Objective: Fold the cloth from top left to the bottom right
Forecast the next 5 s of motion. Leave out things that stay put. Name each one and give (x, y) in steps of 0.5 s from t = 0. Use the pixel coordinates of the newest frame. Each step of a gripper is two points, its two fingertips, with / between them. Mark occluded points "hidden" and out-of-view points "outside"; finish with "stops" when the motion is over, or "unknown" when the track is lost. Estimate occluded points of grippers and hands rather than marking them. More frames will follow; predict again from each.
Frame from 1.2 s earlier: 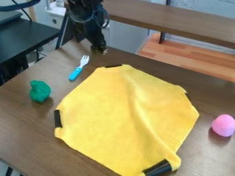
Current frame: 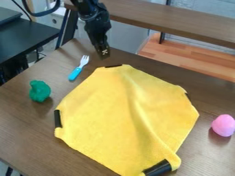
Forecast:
yellow cloth: (124, 116) (124, 116) (124, 116) (124, 116) (125, 116) (125, 117) (125, 117) (127, 123) (129, 129) (133, 136) (137, 144)
black robot gripper: (105, 59)/(101, 56) (111, 62)/(107, 59) (116, 66)/(113, 62) (119, 69)/(116, 65) (120, 71)/(118, 66) (122, 71)/(120, 68) (123, 72)/(122, 69) (141, 87)/(140, 85) (148, 110)/(146, 107) (162, 132)/(161, 129) (177, 155)/(176, 151)

